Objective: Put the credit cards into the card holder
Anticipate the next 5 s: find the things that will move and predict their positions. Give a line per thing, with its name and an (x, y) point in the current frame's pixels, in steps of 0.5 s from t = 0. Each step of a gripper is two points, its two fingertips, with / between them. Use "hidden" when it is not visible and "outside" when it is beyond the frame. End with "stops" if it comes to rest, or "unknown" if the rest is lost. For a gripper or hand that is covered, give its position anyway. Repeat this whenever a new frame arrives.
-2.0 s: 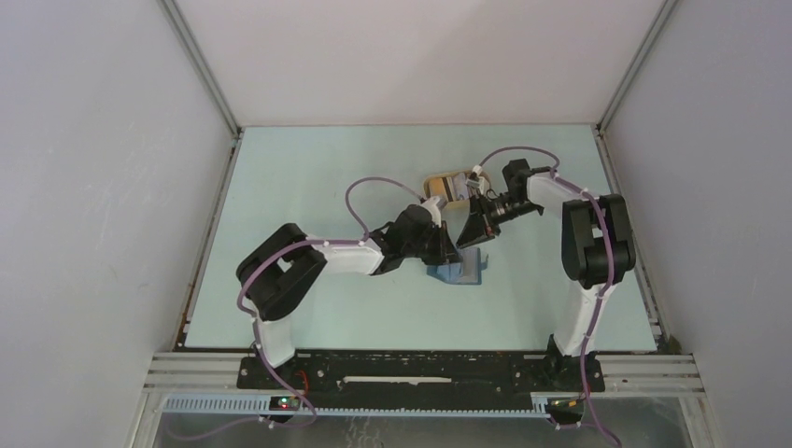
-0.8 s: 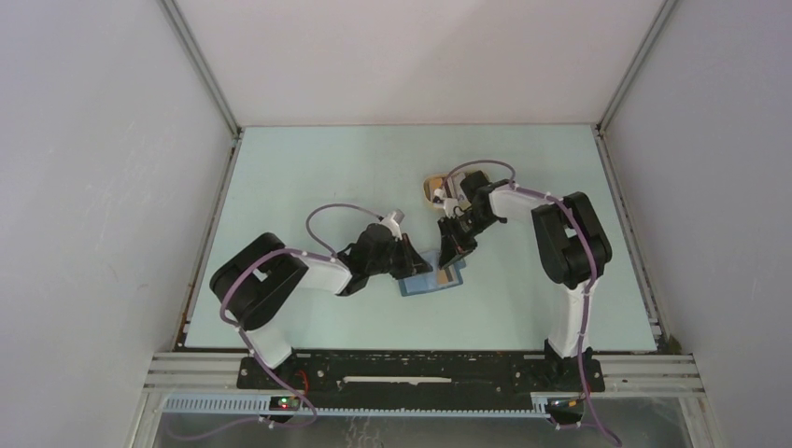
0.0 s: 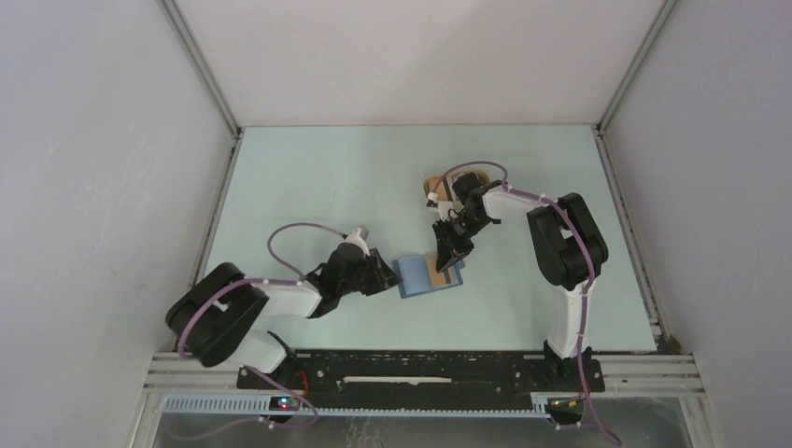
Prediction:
robot's left gripper: (395, 280)/(401, 278) (380, 252)/(391, 253) (375, 246)/(394, 250) (399, 266)/(409, 266) (357, 225)/(383, 227) (313, 216)/(347, 222) (307, 226)/(341, 232) stops
robot's right gripper: (438, 270)/(440, 270) (435, 259)/(438, 257) (435, 258)/(437, 256) (451, 239)/(454, 236) (463, 169)/(478, 157) (460, 171)/(480, 170) (459, 175)/(482, 175) (455, 180)/(480, 181) (452, 182)/(476, 184) (456, 177)/(473, 183) (464, 176)/(475, 181)

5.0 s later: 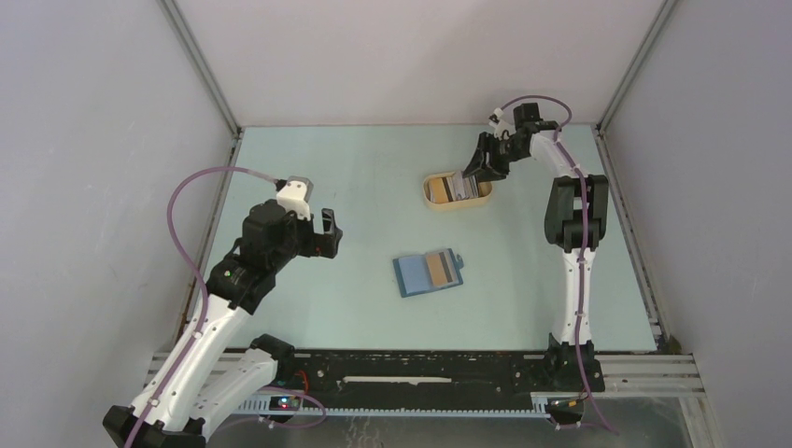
black credit card: (479, 184) (480, 184) (482, 183) (483, 181) (484, 172) (472, 196) (453, 259) (452, 260) (448, 263) (438, 268) (438, 269)
robot's left gripper: (304, 225)/(339, 231) (304, 225)/(339, 231) (304, 225)/(339, 231) (304, 225)/(339, 231) (304, 225)/(339, 231) (313, 222)/(346, 230) (367, 257)/(386, 262) (392, 264)/(402, 266) (407, 266)/(410, 266) (417, 267)/(419, 267) (412, 272)/(413, 272)
robot's right gripper: (464, 176)/(475, 181) (470, 177)/(474, 179) (476, 180)/(476, 180) (483, 178)/(483, 178) (490, 167)/(490, 167) (476, 190)/(476, 190) (457, 254)/(457, 254) (457, 251)/(457, 251) (452, 256)/(452, 256) (441, 261)/(441, 261) (442, 262)/(442, 262)

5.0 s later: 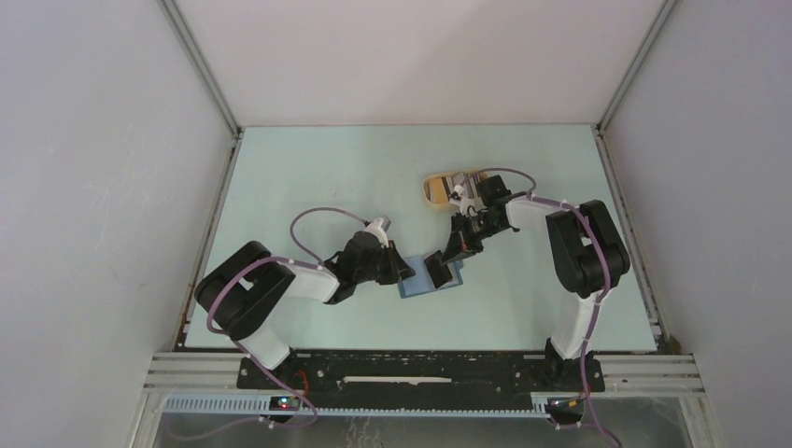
black credit card: (438, 269) (453, 243) (448, 257) (445, 268) (449, 264) (446, 265) (438, 264) (436, 264) (433, 265) (427, 265) (418, 268)
robot's left gripper: (412, 272)/(413, 272) (413, 272)/(413, 272) (413, 274)/(413, 274) (413, 275)/(413, 275) (412, 276)/(412, 276) (411, 272)/(418, 272) (413, 259)/(420, 257) (420, 256)/(423, 254) (421, 257)/(424, 254) (423, 258)/(423, 258) (404, 258)/(404, 258)
robot's right gripper: (442, 261)/(442, 261) (456, 238)/(456, 238) (450, 261)/(450, 261) (447, 261)/(447, 261) (454, 256)/(454, 256) (448, 258)/(448, 258) (441, 255)/(441, 255) (440, 255)/(440, 255) (438, 257)/(438, 257) (436, 259)/(436, 259) (448, 251)/(448, 251)

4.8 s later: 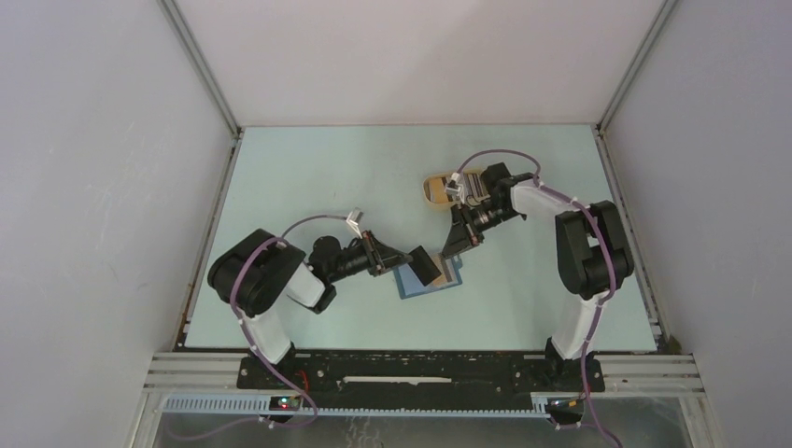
robot's right gripper: (442, 256)/(444, 255) (445, 261)/(445, 261) (449, 267)/(449, 267) (450, 267)/(450, 267) (450, 267)/(450, 267) (450, 267)/(450, 267) (449, 268)/(449, 268) (449, 268)/(449, 268) (448, 268)/(448, 268) (447, 268)/(447, 268) (434, 272)/(434, 272)

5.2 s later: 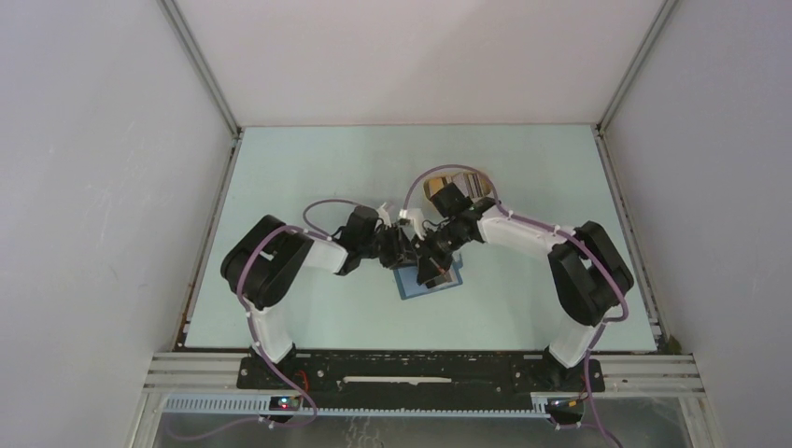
blue card holder: (428, 275) (428, 275) (428, 275) (429, 273) (430, 270) (430, 267) (428, 266) (425, 264) (419, 262) stops
black credit card: (433, 272) (434, 271) (435, 271) (436, 268) (437, 260) (438, 255) (436, 255) (434, 256) stops
robot's left gripper: (419, 262)/(424, 259) (418, 262)/(423, 258) (418, 261)/(423, 257) (418, 260)/(423, 257) (416, 259)/(422, 255) (393, 247)/(402, 245) (365, 252)/(384, 248) (369, 262)/(386, 257) (362, 254)/(380, 253) (334, 208)/(363, 213) (307, 225)/(342, 230)
robot's right gripper: (419, 281)/(419, 281) (411, 282)/(411, 282) (416, 273)/(416, 273) (426, 267)/(426, 267) (435, 260)/(435, 260) (453, 243)/(456, 240) (453, 253)/(459, 251) (451, 261)/(453, 261) (453, 252)/(458, 249) (463, 176)/(483, 155) (461, 172)/(480, 170)

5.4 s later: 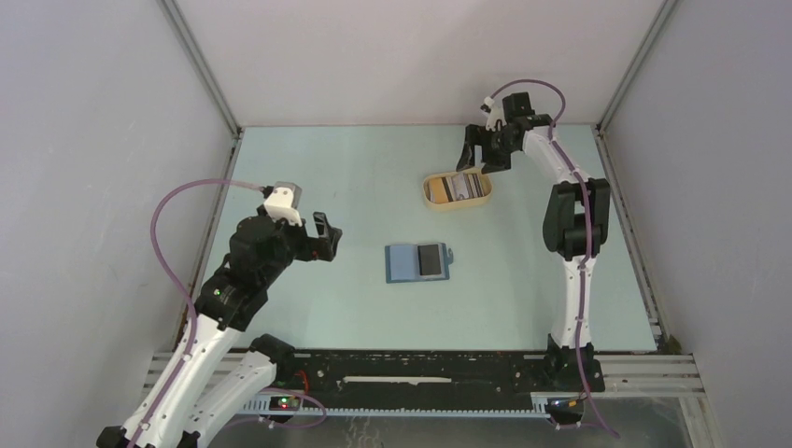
robot's right gripper: (461, 169)/(484, 171) (461, 176)/(485, 181) (458, 178)/(482, 182) (453, 180)/(477, 185) (451, 178)/(472, 185) (456, 176)/(473, 183) (463, 175)/(476, 182) (469, 176)/(477, 180) (476, 179)/(476, 179) (482, 180)/(482, 180) (490, 170)/(490, 170)

